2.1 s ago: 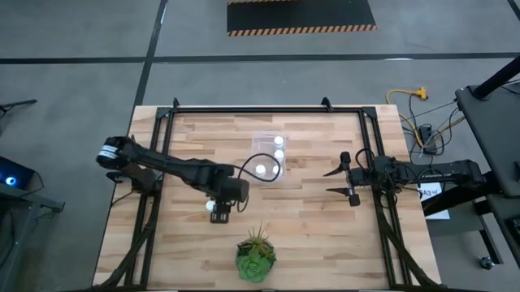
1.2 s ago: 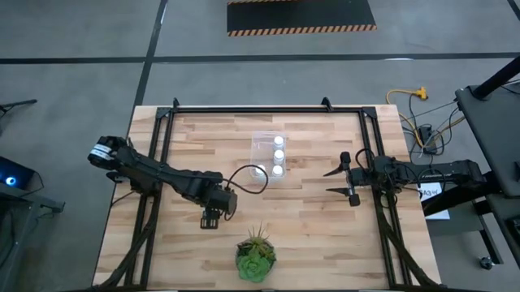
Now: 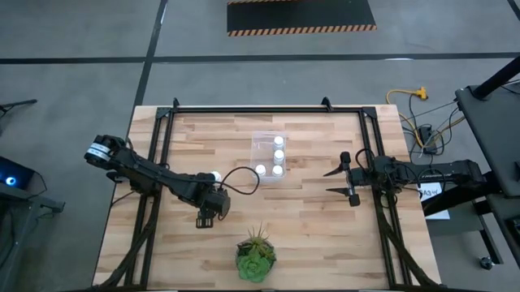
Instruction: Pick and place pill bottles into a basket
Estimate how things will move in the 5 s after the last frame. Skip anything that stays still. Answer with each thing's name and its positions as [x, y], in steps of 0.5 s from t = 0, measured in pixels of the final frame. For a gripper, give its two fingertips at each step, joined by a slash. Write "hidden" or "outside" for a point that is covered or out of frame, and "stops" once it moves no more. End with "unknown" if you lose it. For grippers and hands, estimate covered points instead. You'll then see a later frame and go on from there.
white pill bottle: hidden hidden hidden hidden [243, 184] [246, 174] [253, 160] [261, 152] hidden hidden hidden
robot's left gripper: [212, 199]/[212, 210] [211, 199]/[211, 210] [213, 200]/[213, 210] [216, 202]/[216, 210] [234, 190]/[234, 198] [245, 168]/[246, 176] [249, 154]/[249, 162] [258, 148]/[259, 155] [262, 146]/[263, 154] [260, 148]/[260, 155] [259, 152]/[259, 159]

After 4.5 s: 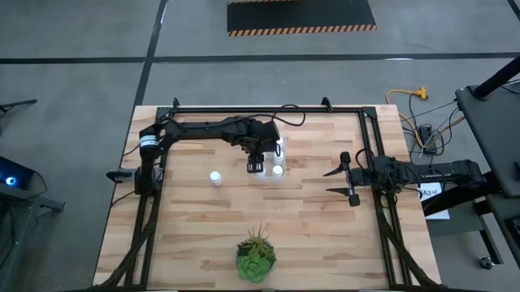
robot's left gripper: [260, 148]/[260, 155] [259, 152]/[260, 159] [259, 153]/[259, 160] [259, 153]/[259, 160] [260, 150]/[260, 161] [259, 149]/[260, 160] [258, 151]/[259, 163] [250, 173]/[249, 186] [227, 174]/[226, 187] [217, 168]/[218, 180] [217, 164]/[218, 176]

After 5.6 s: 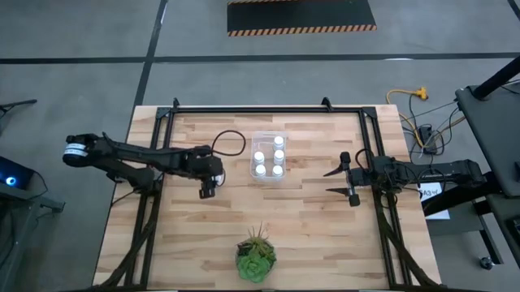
white pill bottle: [215, 178] [215, 178] [215, 178] [226, 170] [237, 162] [245, 157] stops
robot's left gripper: [217, 168]/[218, 180] [217, 169]/[219, 180] [215, 170]/[217, 181] [218, 172]/[218, 178] [221, 174]/[221, 175] [221, 173]/[221, 174] [227, 163]/[228, 171] [231, 156]/[232, 167] [239, 145]/[240, 157] [248, 146]/[248, 157] [246, 147]/[247, 157]

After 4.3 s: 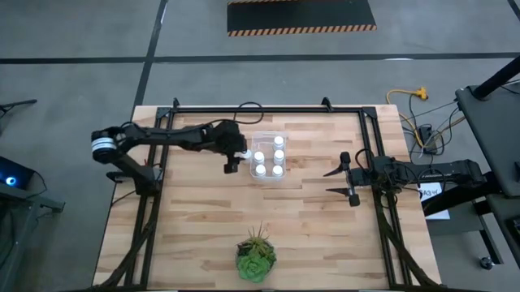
white pill bottle: [246, 157] [246, 157] [246, 157] [247, 156] [244, 153] [237, 136] [231, 128] [226, 122] [220, 117] [229, 121] [238, 125]
robot's left gripper: [245, 146]/[245, 157] [247, 147]/[247, 157] [246, 147]/[246, 158] [248, 148]/[248, 157] [248, 149]/[248, 156] [238, 138]/[239, 142] [232, 137]/[232, 139] [226, 124]/[229, 129] [216, 109]/[227, 120] [226, 109]/[238, 118] [238, 115]/[251, 122]

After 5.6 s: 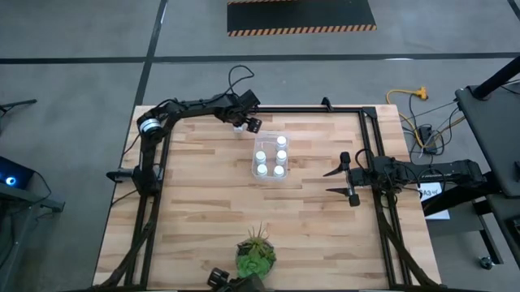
white pill bottle: [239, 125] [236, 126] [232, 127] hidden hidden hidden [236, 98] [239, 114] [239, 114] [236, 107] [234, 104]
robot's left gripper: [237, 119]/[249, 124] [232, 118]/[245, 124] [224, 120]/[237, 126] [228, 124]/[236, 128] [231, 123]/[237, 126] [240, 105]/[247, 108] [241, 95]/[244, 99] [244, 112]/[246, 119] [245, 107]/[247, 117] [241, 99]/[242, 109] [239, 96]/[240, 106]
robot's right gripper: [325, 189]/[323, 177] [325, 189]/[323, 177] [325, 189]/[323, 177] [325, 189]/[323, 177] [325, 189]/[323, 177] [325, 189]/[323, 177] [325, 189]/[323, 177] [325, 189]/[323, 177] [325, 189]/[323, 177] [338, 177]/[337, 162] [358, 155]/[362, 139]

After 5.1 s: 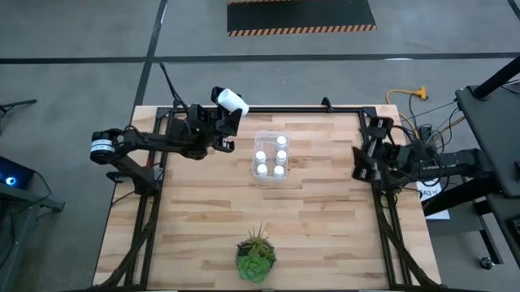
white pill bottle: [233, 103] [232, 101] [223, 97] [224, 97] [230, 101] [241, 109] [251, 116] [256, 123] [259, 131] [261, 135] [264, 137]
robot's left gripper: [239, 95]/[239, 105] [238, 93]/[237, 103] [229, 89]/[228, 99] [229, 89]/[227, 99] [234, 92]/[233, 102] [249, 104]/[248, 114] [256, 107]/[255, 117] [260, 118]/[261, 129] [264, 126]/[264, 138] [266, 129]/[266, 141] [270, 132]/[270, 144]
robot's right gripper: [353, 148]/[358, 132] [288, 120]/[298, 107] [260, 111]/[271, 99] [255, 119]/[269, 100] [254, 120]/[267, 101] [257, 122]/[267, 103] [265, 128]/[273, 109] [273, 137]/[279, 112] [270, 144]/[271, 120] [267, 144]/[267, 120] [260, 146]/[260, 124]

